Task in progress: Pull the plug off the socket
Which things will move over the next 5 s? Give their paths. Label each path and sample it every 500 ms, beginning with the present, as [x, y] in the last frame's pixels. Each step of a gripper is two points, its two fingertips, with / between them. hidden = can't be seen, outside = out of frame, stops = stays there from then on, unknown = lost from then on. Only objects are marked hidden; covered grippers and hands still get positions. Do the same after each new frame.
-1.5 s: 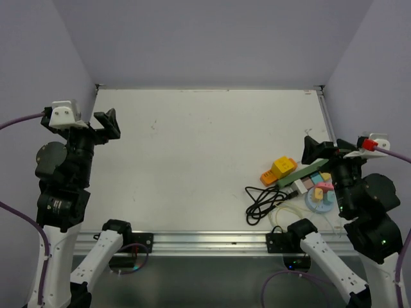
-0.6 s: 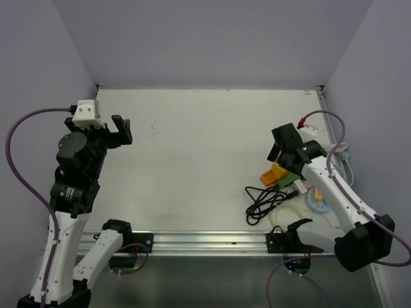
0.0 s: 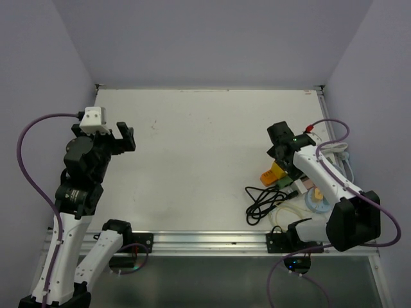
orange power strip: [278, 172] [257, 165] [236, 158] [198, 165] [185, 171] [178, 174] [175, 175] [172, 174] [168, 170] [162, 164] [161, 160]
large yellow cube adapter: [283, 167] [260, 160] [238, 153] [199, 159] [187, 164] [182, 169] [179, 169] [177, 168] [175, 165] [172, 161] [172, 159]
robot's left gripper: [105, 128]/[132, 127] [108, 131]/[136, 131] [114, 134]/[140, 135] [124, 140]/[148, 140] [138, 161]/[159, 153] [150, 166]/[167, 155] [159, 169]/[173, 158] [164, 166]/[169, 162] [161, 156]/[166, 153] [156, 150]/[162, 148] [155, 147]/[161, 146]
robot's right gripper: [277, 158]/[294, 174] [274, 160]/[287, 173] [248, 151]/[261, 156] [184, 158]/[197, 153] [184, 167]/[196, 162] [178, 170]/[190, 167] [175, 170]/[186, 167] [174, 170]/[184, 167] [171, 166]/[182, 164] [163, 161]/[176, 157] [164, 162]/[173, 159]

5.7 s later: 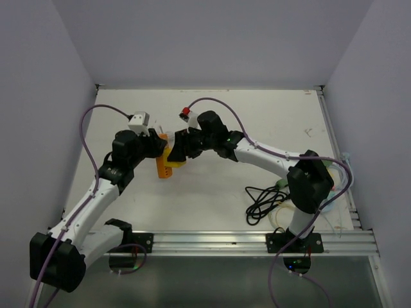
orange power strip: [164, 156] [168, 149] [156, 149] [139, 154] [139, 154] [137, 146] [134, 142] [133, 149] stops
large yellow cube adapter: [175, 157] [180, 151] [198, 147] [221, 144] [229, 139] [232, 134] [232, 131] stops
robot's left gripper: [155, 140]/[162, 140] [162, 129]/[169, 131] [162, 124]/[170, 126] [130, 140]/[138, 141] [140, 137]/[147, 137] [128, 133]/[133, 130] [121, 128]/[132, 119] [106, 125]/[123, 113] [107, 135]/[128, 126] [109, 131]/[133, 125] [110, 130]/[134, 125]
robot's right gripper: [171, 159]/[180, 154] [178, 151]/[187, 145] [181, 146]/[190, 140] [228, 143]/[240, 139] [226, 142]/[239, 139] [227, 135]/[240, 134] [224, 129]/[236, 128] [223, 129]/[238, 127] [232, 121]/[253, 123] [284, 141]/[303, 153] [298, 157]/[313, 172]

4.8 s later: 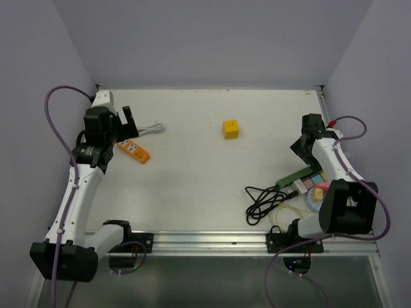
green power strip: [304, 173] [303, 172] [283, 167] [225, 177] [188, 180] [188, 180] [188, 180] [188, 180] [189, 181] [192, 181] [194, 181]
small yellow plug: [326, 175] [324, 174] [304, 164] hidden hidden hidden hidden [192, 159] [195, 160] [201, 161] [203, 160]
teal plug: [317, 179] [316, 178] [301, 169] hidden hidden [195, 167] [196, 167] [196, 167] [198, 169] [201, 171] [204, 171]
pink plug: [308, 184] [307, 183] [291, 176] [236, 178] [201, 176] [201, 176] [201, 176] [201, 176] [201, 178] [202, 182] [204, 182]
white plug: [299, 187] [299, 187] [285, 183] [239, 187] [205, 185] [206, 185] [206, 185] [206, 185] [205, 187] [203, 192] [202, 193]
robot's left gripper: [110, 130]/[134, 125] [111, 130]/[135, 125] [115, 131]/[139, 127] [123, 134]/[146, 131] [136, 157]/[156, 149] [162, 172]/[181, 165] [173, 178]/[190, 171] [184, 175]/[191, 171] [186, 174]/[192, 171] [188, 175]/[193, 174] [191, 173]/[196, 173]
robot's right gripper: [299, 154]/[314, 169] [296, 165]/[306, 176] [278, 165]/[285, 169] [223, 177]/[230, 176] [181, 180]/[195, 174] [199, 162]/[220, 156] [222, 170]/[244, 167] [215, 173]/[236, 170] [206, 176]/[225, 172] [204, 169]/[221, 169] [198, 158]/[211, 160]

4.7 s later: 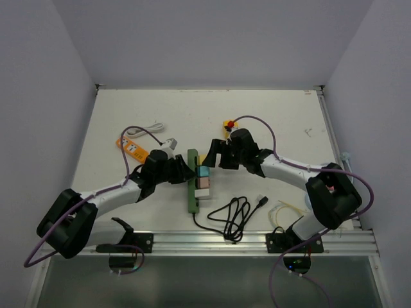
green power strip: [193, 181] [194, 180] [196, 180] [196, 179] [196, 177] [193, 177] [189, 174] [188, 173] [186, 171] [180, 170] [170, 173]
small yellow plug: [203, 160] [203, 159] [204, 158] [203, 157] [202, 156] [200, 156] [197, 154] [196, 154] [197, 150] [202, 141] [229, 135]
teal plug: [204, 171] [204, 170] [205, 169] [205, 168] [204, 167] [202, 167] [199, 166] [197, 165] [196, 162] [188, 159] [179, 162]
pink plug: [203, 182] [204, 182] [205, 181] [206, 180] [205, 179] [204, 179] [200, 178] [199, 177] [198, 174] [191, 171] [182, 173]
white plug: [202, 193] [202, 193] [202, 193] [204, 193] [205, 192] [204, 192] [201, 190] [199, 190] [198, 187] [192, 184] [183, 186]
robot's left gripper: [190, 174]/[195, 174] [191, 173]/[196, 173] [181, 154]/[195, 154] [179, 143]/[195, 139] [182, 149]/[196, 145] [188, 148]/[192, 147] [183, 143]/[188, 143] [181, 142]/[186, 142] [179, 140]/[184, 140] [172, 139]/[178, 138] [154, 147]/[160, 146]
robot's right gripper: [203, 164]/[218, 165] [200, 159]/[204, 159] [200, 159]/[204, 159] [198, 157]/[203, 156] [197, 155]/[201, 154] [195, 156]/[199, 155] [193, 154]/[197, 152] [192, 153]/[196, 151] [189, 151]/[194, 149] [199, 142]/[203, 141] [221, 126]/[226, 126]

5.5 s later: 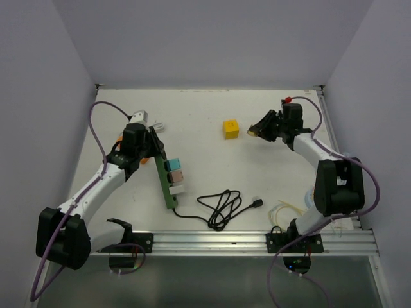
green power strip: [164, 176] [165, 176] [166, 176] [167, 176] [167, 176] [167, 175] [169, 174] [170, 173] [171, 172] [172, 172] [175, 167]
teal plug: [173, 165] [174, 165] [176, 165] [177, 165] [177, 165] [178, 164] [178, 164] [179, 164] [179, 163] [180, 162] [184, 158]
pink plug: [177, 176] [177, 176] [179, 176] [179, 176] [179, 176] [180, 176] [180, 175] [180, 175] [181, 174] [182, 173] [186, 169]
white plug: [177, 189] [177, 190] [179, 190] [179, 190] [179, 190] [180, 190] [180, 189] [180, 188] [181, 187] [183, 186] [186, 183]
robot's left gripper: [157, 146]/[163, 145] [159, 146]/[165, 144] [161, 145]/[166, 144] [162, 145]/[168, 144] [162, 144]/[168, 144] [162, 144]/[168, 143] [159, 143]/[174, 141] [160, 156]/[174, 153] [166, 155]/[172, 153] [165, 154]/[172, 153] [169, 148]/[175, 147]
robot's right gripper: [251, 130]/[254, 133] [242, 126]/[248, 131] [248, 127]/[261, 136] [202, 146]/[216, 145] [176, 164]/[188, 160] [175, 166]/[179, 165] [175, 165]/[179, 164] [175, 164]/[180, 163] [175, 164]/[180, 162] [176, 164]/[180, 162] [182, 158]/[186, 156]

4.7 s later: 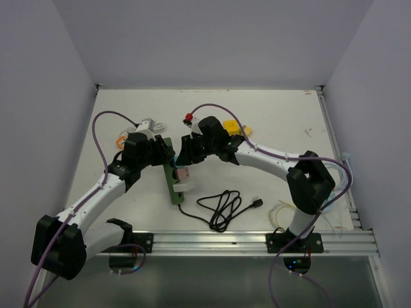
green power strip: [173, 171] [177, 165] [169, 165] [162, 165] [160, 165] [161, 164] [162, 164] [163, 164] stops
teal plug: [181, 162] [185, 156] [195, 148] [206, 140] [241, 140] [257, 141] [258, 139] hidden [258, 139] stops
pink plug: [183, 173] [187, 167] [180, 167] [173, 167] [171, 166] [173, 166] [174, 166] stops
white plug: [184, 186] [187, 181] [181, 180] [175, 179] [173, 179] [174, 179] stops
robot's left gripper: [166, 153]/[172, 152] [170, 146]/[176, 145] [171, 143]/[178, 142] [152, 150]/[159, 148] [156, 148]/[163, 146] [157, 146]/[164, 145] [158, 146]/[165, 145] [159, 146]/[166, 145] stops
robot's right gripper: [178, 162]/[182, 160] [182, 157]/[186, 155] [186, 153]/[190, 151] [197, 140]/[202, 139] [249, 140]/[253, 143] [254, 137]/[257, 141] [254, 129]/[265, 142] [243, 131]/[260, 138] [190, 151]/[205, 147] [172, 166]/[184, 161] [173, 169]/[177, 166]

